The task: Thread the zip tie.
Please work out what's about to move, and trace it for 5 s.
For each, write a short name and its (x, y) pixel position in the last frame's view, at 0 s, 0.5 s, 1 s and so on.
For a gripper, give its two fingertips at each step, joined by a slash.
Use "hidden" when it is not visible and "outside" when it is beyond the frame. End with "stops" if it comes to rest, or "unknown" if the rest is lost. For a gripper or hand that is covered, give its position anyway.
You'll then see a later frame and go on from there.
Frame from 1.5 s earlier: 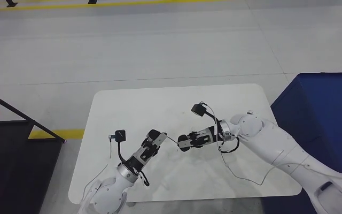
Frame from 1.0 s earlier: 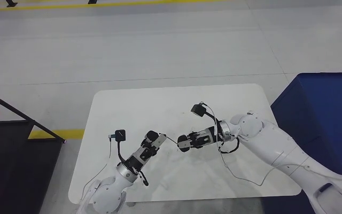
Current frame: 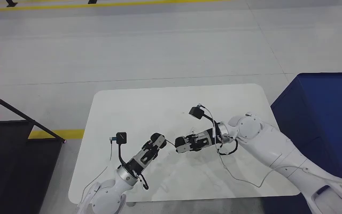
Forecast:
black zip tie: (171, 143) (171, 142) (170, 141) (170, 141) (170, 141) (170, 141) (170, 141) (172, 143) (178, 146) (183, 148) (180, 155)
robot's left gripper: (165, 135)/(165, 135) (165, 135)/(165, 135) (165, 135)/(165, 135) (167, 135)/(167, 135) (167, 135)/(167, 135) (167, 135)/(167, 135) (167, 135)/(167, 135) (165, 134)/(169, 135) (153, 141)/(157, 143) (163, 158)/(159, 152) (169, 157)/(167, 152)
robot's right gripper: (177, 151)/(175, 147) (183, 153)/(178, 143) (182, 154)/(176, 145) (187, 142)/(178, 138) (172, 147)/(170, 144) (171, 147)/(170, 145) (172, 146)/(172, 146) (172, 146)/(172, 146) (180, 148)/(180, 148) (181, 153)/(181, 153) (182, 163)/(182, 163)

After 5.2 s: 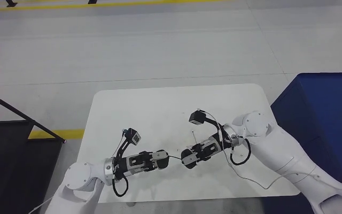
black zip tie: (179, 158) (179, 160) (178, 161) (179, 165) (179, 165) (178, 166) (178, 165) (178, 165) (183, 163) (183, 186) (166, 190)
robot's left gripper: (169, 157)/(168, 153) (170, 158)/(169, 156) (169, 159)/(169, 159) (169, 162)/(169, 162) (169, 163)/(169, 163) (169, 162)/(168, 162) (168, 162)/(167, 162) (167, 162)/(166, 162) (156, 157)/(144, 146) (161, 166)/(159, 147) (161, 166)/(159, 147)
robot's right gripper: (182, 163)/(182, 163) (182, 164)/(182, 164) (182, 166)/(182, 166) (185, 162)/(177, 161) (183, 163)/(175, 161) (173, 165)/(173, 165) (172, 166)/(171, 166) (171, 165)/(171, 165) (175, 159)/(175, 159) (182, 169)/(182, 169) (148, 198)/(147, 197)

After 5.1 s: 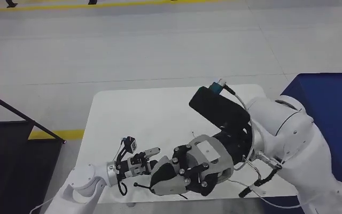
black zip tie: (162, 190) (166, 194) (183, 196) (201, 199) (184, 198) (181, 179) (213, 132) (246, 116) (265, 107) (273, 101) (277, 97)
robot's left gripper: (161, 166)/(159, 147) (161, 166)/(159, 147) (161, 166)/(159, 147) (161, 166)/(159, 147) (161, 166)/(159, 147) (161, 166)/(159, 147) (161, 166)/(159, 147) (161, 166)/(159, 147) (170, 158)/(189, 149) (172, 140)/(197, 128) (184, 132)/(218, 129)
robot's right gripper: (152, 192)/(151, 192) (156, 201)/(156, 200) outside (206, 201)/(204, 201) (191, 211)/(190, 210) outside/(163, 213) (198, 123)/(198, 122) (248, 107)/(248, 107) (254, 102)/(253, 102) (271, 91)/(271, 91) (271, 91)/(271, 91)

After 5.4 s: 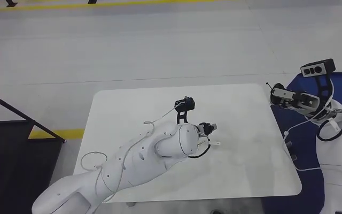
black zip tie: (277, 97) (277, 97) (277, 97) (277, 97) (277, 97) (277, 97) (277, 97) (277, 97) (277, 97) (291, 92) (294, 92)
black zip tie: hidden hidden hidden hidden hidden hidden hidden hidden (228, 154) (227, 134) (230, 109)
robot's left gripper: (186, 130)/(219, 126) (200, 130)/(228, 124) (202, 133)/(202, 133) (197, 135)/(197, 134) (195, 135)/(197, 135) (194, 137)/(197, 137) (194, 138)/(194, 138) (201, 138)/(202, 138) (208, 133)/(208, 132) (231, 136)/(231, 136) (226, 116)/(226, 116)
robot's right gripper: (271, 91)/(271, 91) (271, 91)/(271, 91) (271, 91)/(271, 91) (271, 91)/(271, 91) (271, 91)/(271, 91) (271, 91)/(271, 91) (271, 91)/(271, 91) (271, 91)/(271, 91) (271, 91)/(271, 91) (276, 91)/(276, 91) (295, 83)/(294, 83)

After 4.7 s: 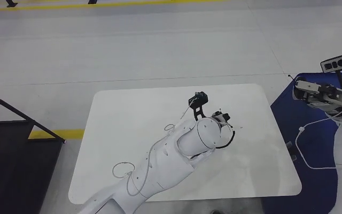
black zip tie: (300, 88) (289, 94) (272, 107) (262, 123) (259, 129) stops
black zip tie: (226, 121) (232, 101) (232, 94) (239, 93) (243, 98) (245, 103) (246, 104) stops
robot's left gripper: (224, 116)/(225, 115) (231, 96)/(231, 96) (232, 88)/(232, 88) (237, 86)/(238, 86) (244, 93)/(244, 93) (244, 97)/(244, 97) stops
robot's right gripper: (294, 84)/(294, 84) (283, 90)/(283, 90) (262, 104)/(262, 104) (255, 116)/(255, 116) (252, 124)/(252, 124) stops

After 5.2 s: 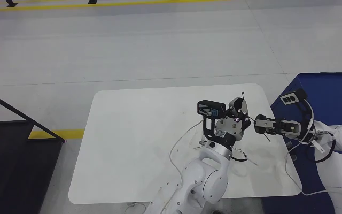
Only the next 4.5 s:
black zip tie: (260, 128) (260, 129) (259, 128) (259, 127) (259, 126) (261, 124) (266, 114) (269, 106) stops
black zip tie: (246, 106) (246, 108) (243, 106) (241, 107) (242, 107) (246, 105) (254, 96) (257, 90) stops
robot's left gripper: (245, 99)/(246, 99) (245, 101)/(246, 101) (242, 100)/(242, 100) (239, 101)/(239, 100) (240, 102)/(240, 102) (237, 102)/(250, 101) (218, 99)/(254, 92) (215, 95)/(254, 106) (238, 100)/(258, 107) (245, 99)/(262, 105)
robot's right gripper: (254, 123)/(254, 123) (254, 123)/(254, 123) (252, 121)/(252, 121) (253, 121)/(252, 121) (254, 120)/(254, 120) (254, 119)/(253, 119) (262, 110)/(262, 110) (264, 103)/(263, 104) stops

